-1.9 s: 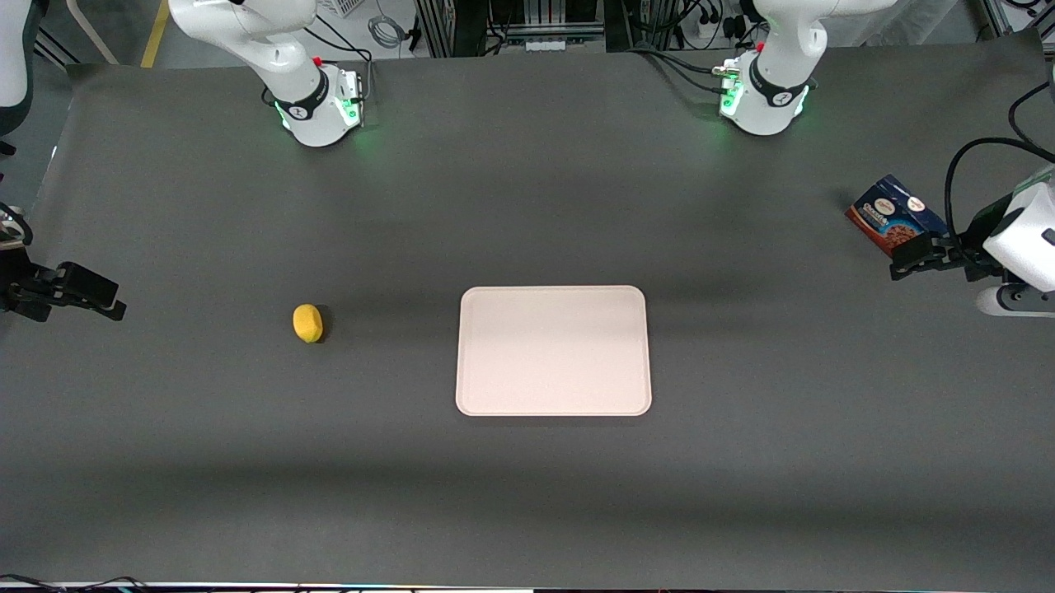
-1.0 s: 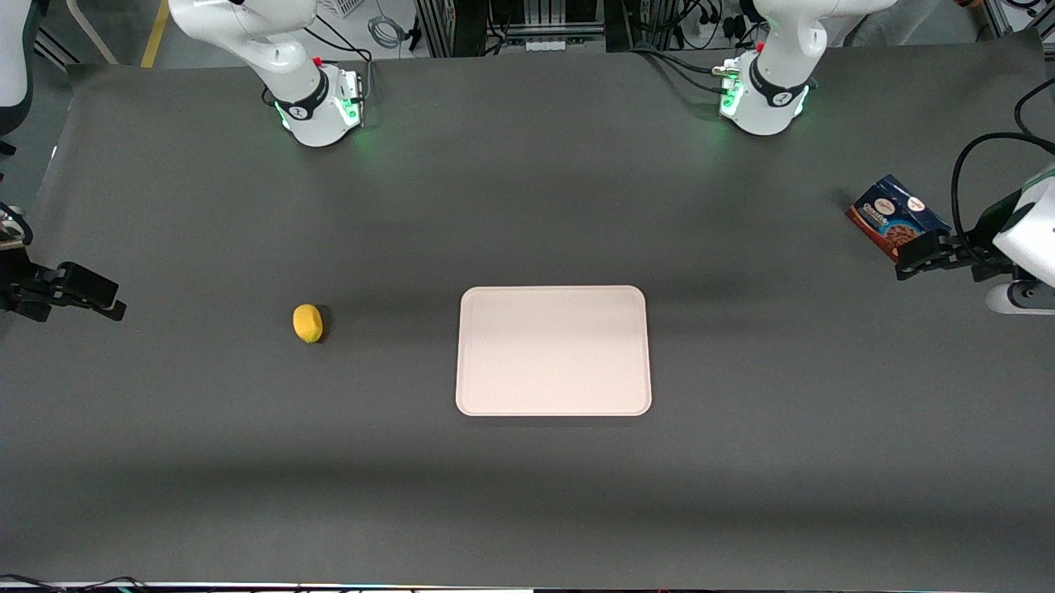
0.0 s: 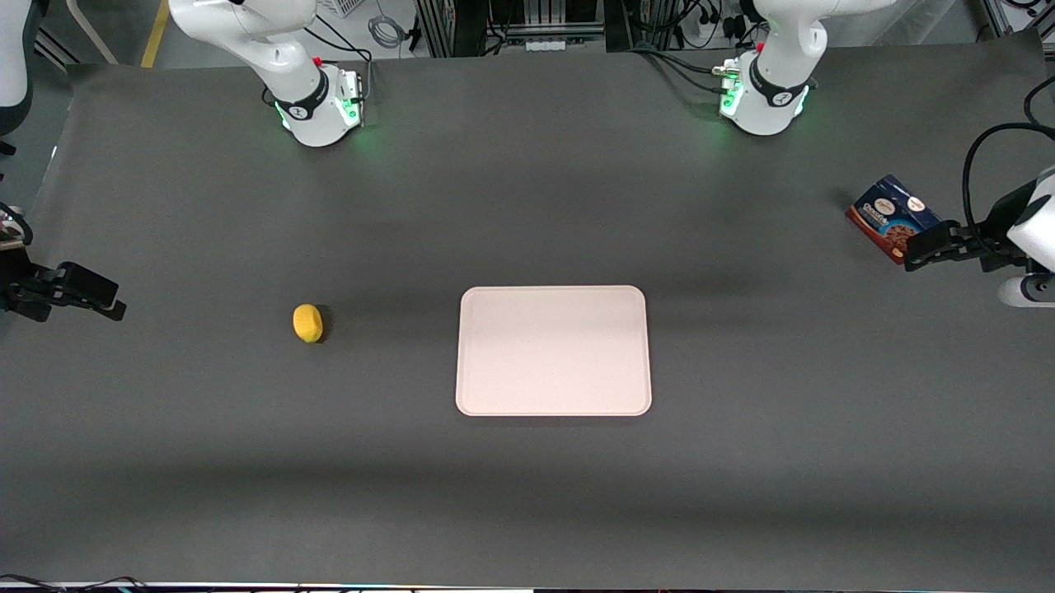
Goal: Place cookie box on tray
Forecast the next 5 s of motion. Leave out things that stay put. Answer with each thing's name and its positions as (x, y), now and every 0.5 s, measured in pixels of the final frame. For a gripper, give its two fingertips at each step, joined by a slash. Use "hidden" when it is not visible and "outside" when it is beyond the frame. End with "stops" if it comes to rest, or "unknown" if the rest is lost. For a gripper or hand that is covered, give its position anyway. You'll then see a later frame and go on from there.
right gripper: (908, 242)/(905, 265) (928, 236)/(923, 254) (992, 227)/(997, 237) (942, 234)/(947, 244) (940, 219)/(945, 227) (921, 204)/(926, 212) (914, 201)/(919, 209) (903, 202)/(908, 211) (894, 206)/(899, 216) (889, 215)/(895, 225) (885, 215)/(891, 225)

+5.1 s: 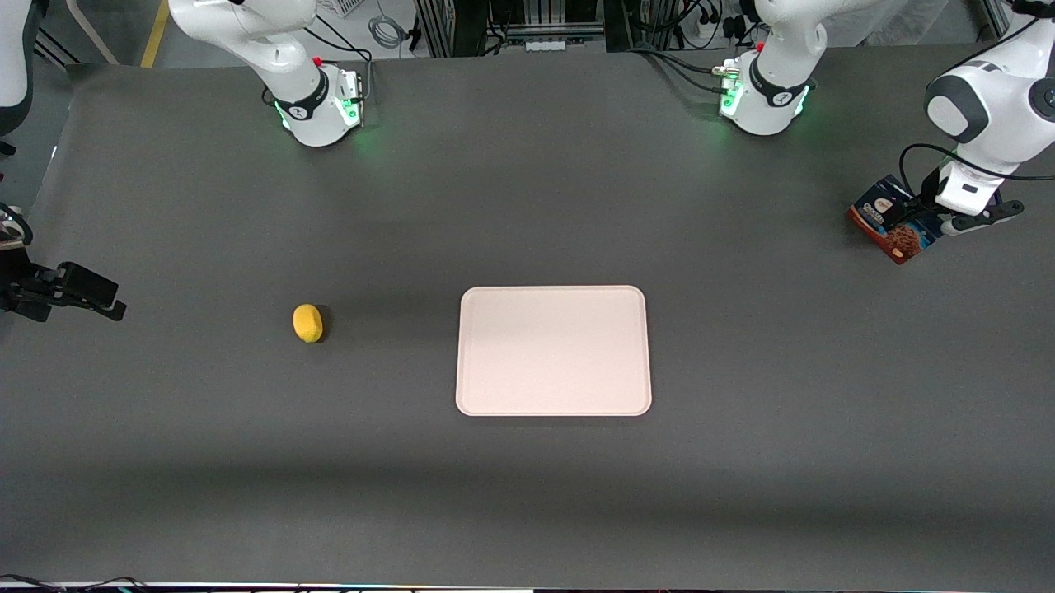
blue cookie box: (898, 219) (898, 219) (898, 217) (912, 220) (976, 212) (1002, 206) (926, 207) (747, 206) (670, 254) (644, 302) (637, 320)
right gripper: (884, 214)/(890, 224) (880, 209)/(887, 219) (884, 209)/(889, 217) (901, 212)/(906, 220) (970, 205)/(975, 213) (994, 198)/(999, 206) (908, 195)/(914, 204) (729, 190)/(740, 196) (654, 240)/(671, 243) (629, 292)/(649, 293) (624, 315)/(646, 315)

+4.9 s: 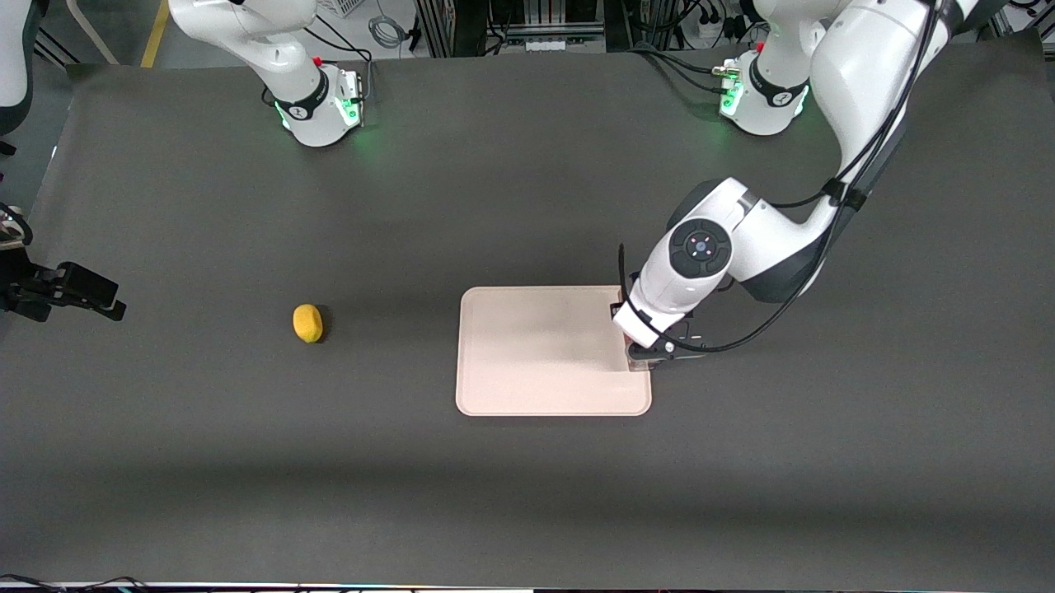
blue cookie box: (640, 320) (626, 321) (622, 329) (620, 338) stops
right gripper: (626, 315)/(648, 315) (613, 316)/(638, 316) (609, 322)/(634, 322) (607, 329)/(633, 329) (600, 333)/(639, 334) (585, 325)/(623, 330) (717, 282)/(732, 299) (821, 251)/(827, 274) (872, 234)/(878, 258) (858, 220)/(864, 246) (831, 211)/(838, 239)

